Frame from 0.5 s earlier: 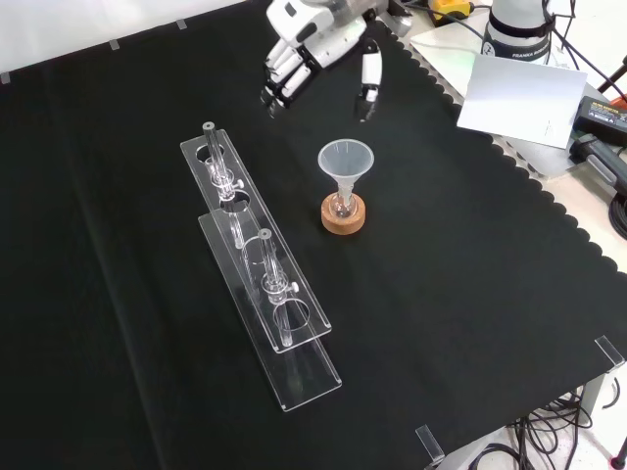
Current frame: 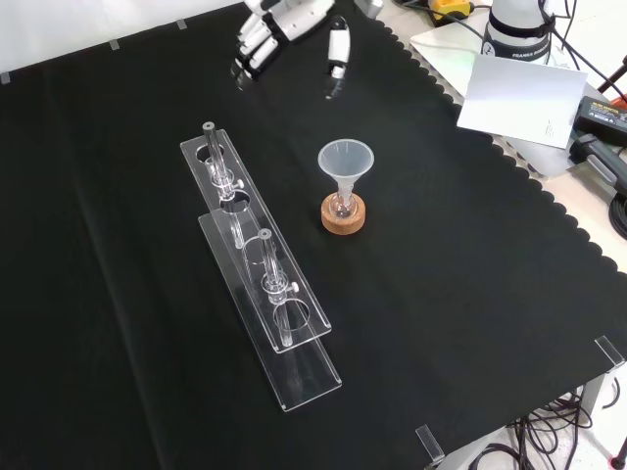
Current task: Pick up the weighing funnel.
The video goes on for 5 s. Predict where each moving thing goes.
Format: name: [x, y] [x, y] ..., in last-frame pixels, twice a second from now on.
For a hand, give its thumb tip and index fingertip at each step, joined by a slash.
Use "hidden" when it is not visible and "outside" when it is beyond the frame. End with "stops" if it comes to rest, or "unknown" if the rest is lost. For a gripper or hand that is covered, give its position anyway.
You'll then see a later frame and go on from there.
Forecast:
white five-fingered robot hand: [329, 97]/[241, 87] [300, 108]/[220, 102] [272, 120]/[199, 117] [243, 131]/[177, 132] [247, 145]/[185, 147] [246, 151]/[186, 153] [245, 156]/[189, 160] [243, 162]/[192, 167] [242, 166]/[194, 172] stops

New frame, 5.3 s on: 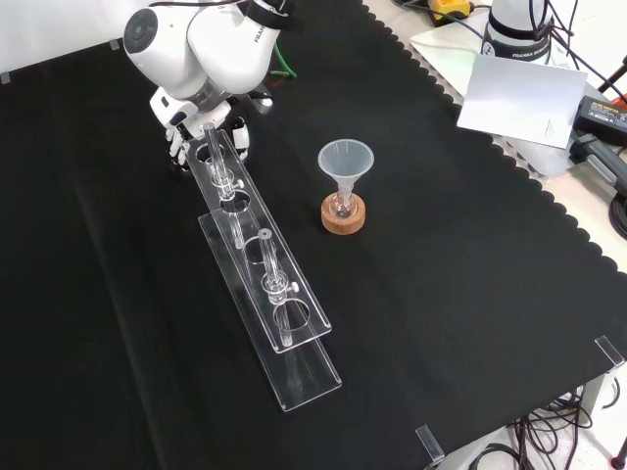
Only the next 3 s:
clear glass weighing funnel: [214, 166] [214, 166] [214, 166] [213, 166] [213, 163] [213, 158] [213, 151]
white five-fingered robot hand: [237, 167]/[197, 172] [237, 168]/[198, 172] [236, 168]/[198, 172] [235, 168]/[198, 172] [234, 164]/[198, 166] [234, 158]/[199, 159] [235, 151]/[199, 153]

